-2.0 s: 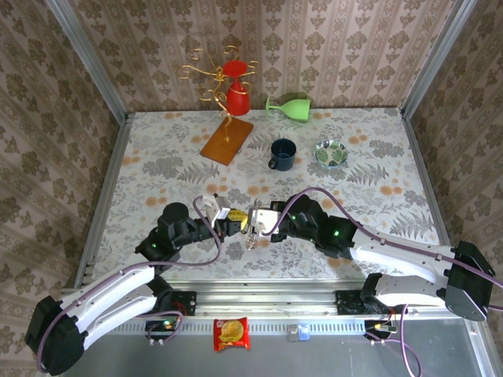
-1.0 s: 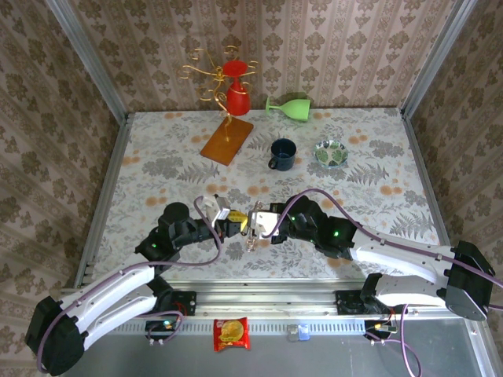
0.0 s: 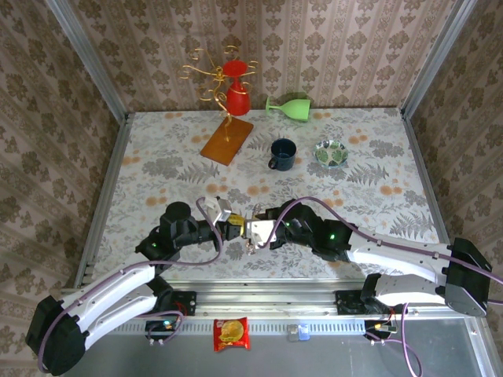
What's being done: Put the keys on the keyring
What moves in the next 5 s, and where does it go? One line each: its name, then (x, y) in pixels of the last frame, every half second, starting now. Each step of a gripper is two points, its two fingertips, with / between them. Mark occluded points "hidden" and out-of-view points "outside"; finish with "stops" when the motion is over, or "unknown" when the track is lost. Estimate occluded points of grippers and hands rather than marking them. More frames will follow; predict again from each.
large metal keyring disc: (253, 229) (249, 232) (242, 237) (249, 235) (255, 229) (252, 225) (253, 226) (254, 227) stops
key with black tag: (245, 231) (244, 230) (241, 224) hidden hidden hidden hidden hidden (270, 213) (271, 211) (273, 209)
robot's left gripper: (247, 222)/(247, 222) (245, 220)/(245, 221) (244, 214)/(244, 215) (223, 207)/(223, 208) (221, 215)/(221, 215) (215, 214)/(215, 214) (204, 212)/(204, 212) (203, 215)/(203, 215) stops
robot's right gripper: (251, 223)/(251, 222) (251, 224)/(251, 223) (249, 228)/(249, 227) (257, 218)/(257, 217) (254, 214)/(254, 213) (242, 208)/(243, 208) (234, 211)/(235, 210) (233, 212)/(234, 212) (239, 214)/(240, 209) (236, 198)/(243, 195) (229, 213)/(238, 210)

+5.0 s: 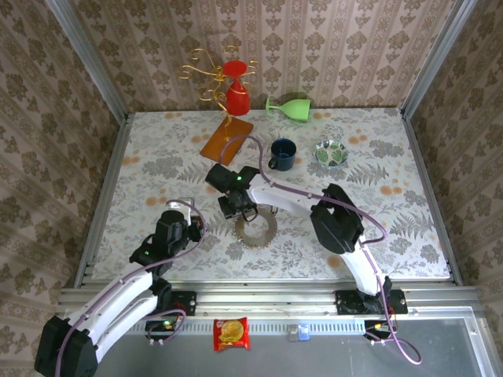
large metal keyring disc: (256, 228) (257, 227) (257, 227) (258, 227) (258, 226) (254, 222) (248, 214) (252, 219) (256, 220) (255, 225) (254, 229)
key with black tag: (273, 209) hidden hidden hidden hidden hidden (269, 209) (276, 214) (281, 218) hidden hidden
robot's left gripper: (202, 216)/(202, 216) (200, 217)/(200, 217) (199, 218)/(200, 218) (199, 218)/(199, 218) (199, 219)/(199, 219) (203, 223)/(203, 223) (202, 216)/(212, 217) (224, 196)/(229, 201) (248, 210)/(249, 217) (251, 211)/(252, 215) (253, 217)/(253, 217)
robot's right gripper: (229, 212)/(238, 209) (229, 218)/(237, 214) (234, 216)/(240, 213) (238, 214)/(241, 212) (241, 212)/(241, 212) (238, 210)/(239, 209) (248, 198)/(248, 197) (253, 204)/(253, 204) (254, 209)/(254, 208) (251, 213)/(251, 213) (253, 217)/(253, 216)

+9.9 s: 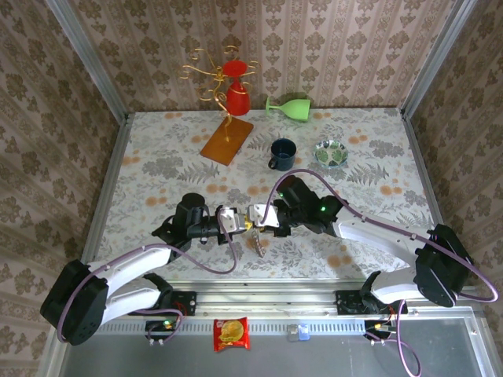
large metal keyring disc: (256, 233) (256, 232) (260, 232) (259, 232) (255, 232) (252, 233) (251, 234) (251, 235) (251, 236) (251, 232) (246, 210)
robot's left gripper: (253, 223)/(253, 223) (252, 220)/(253, 226) (252, 223)/(253, 228) (251, 222)/(252, 228) (252, 221)/(253, 228) (250, 219)/(251, 225) (250, 218)/(251, 225) (252, 221)/(253, 228) (253, 223)/(253, 227) (252, 223)/(252, 223) (240, 191)/(241, 191)

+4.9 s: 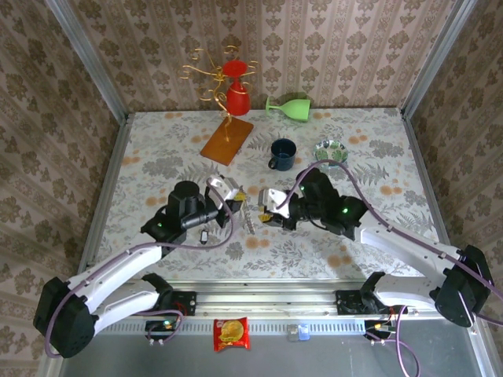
key with black tag: hidden hidden (226, 234) (241, 234) (240, 233) (236, 231) (232, 234) (232, 239) (239, 241) (245, 244) (249, 249)
robot's left gripper: (244, 195)/(244, 195) (237, 185)/(237, 185) (237, 196)/(237, 196) (241, 202)/(241, 202) (241, 202)/(241, 202) (242, 200)/(242, 200) (242, 202)/(242, 201) (213, 177)/(221, 168) (223, 181)/(229, 191) (244, 198)/(245, 209) (245, 200)/(246, 213)
robot's right gripper: (257, 218)/(257, 212) (236, 218)/(237, 212) (243, 207)/(246, 201) (245, 208)/(248, 202) (243, 210)/(244, 205) (240, 208)/(244, 201) (240, 205)/(241, 202) (246, 202)/(247, 201) (249, 202)/(249, 201) (248, 207)/(248, 206) (248, 209)/(248, 209)

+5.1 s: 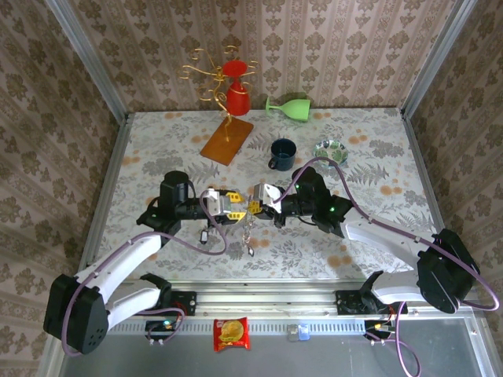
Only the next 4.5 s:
large metal keyring disc: (248, 219) (248, 220) (250, 221) (250, 221) (252, 222) (254, 221) (231, 196) (209, 176) (193, 175) (178, 174)
key with black tag: (250, 250) (247, 250) (246, 246) (244, 248) (251, 253) (259, 248) (240, 224) (225, 204) hidden hidden
robot's left gripper: (245, 202)/(246, 213) (246, 209)/(246, 211) (248, 210)/(248, 211) (249, 211)/(249, 211) (250, 211)/(250, 212) (250, 210)/(250, 210) (240, 191)/(241, 191) (194, 162)/(195, 162) (170, 160)/(170, 160) (171, 163)/(171, 163)
robot's right gripper: (248, 209)/(248, 209) (247, 211)/(247, 210) (250, 212)/(250, 205) (252, 213)/(253, 207) (252, 212)/(252, 211) (251, 210)/(251, 210) (262, 200)/(263, 195) (225, 243)/(225, 235) (196, 234)/(200, 223) (203, 238)/(206, 229)

